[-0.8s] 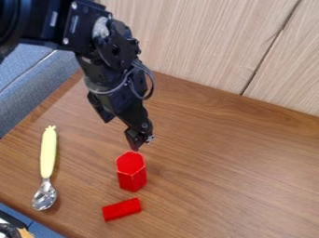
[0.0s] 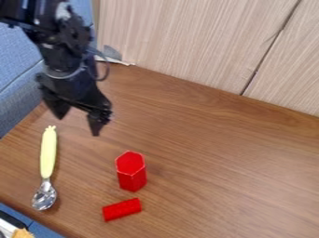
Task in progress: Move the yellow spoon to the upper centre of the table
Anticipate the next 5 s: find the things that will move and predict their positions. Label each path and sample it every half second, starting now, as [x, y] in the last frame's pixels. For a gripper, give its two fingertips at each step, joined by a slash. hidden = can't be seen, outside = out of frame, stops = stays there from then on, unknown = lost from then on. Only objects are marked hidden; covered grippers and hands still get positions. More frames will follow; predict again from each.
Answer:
yellow-handled spoon: [47, 168] [47, 168] [47, 168] [45, 169] [48, 160] [83, 131] [161, 113] [213, 115] [223, 124] [225, 127] [225, 127]
black robot gripper: [60, 119]/[96, 136] [39, 146]/[76, 154] [29, 162]/[62, 166] [34, 163]/[57, 166] [41, 154]/[60, 156] [75, 125]/[96, 128] [152, 107]/[173, 111] [203, 110]/[223, 114] [213, 119]/[235, 125] [208, 121]/[238, 129] [198, 111]/[235, 119]

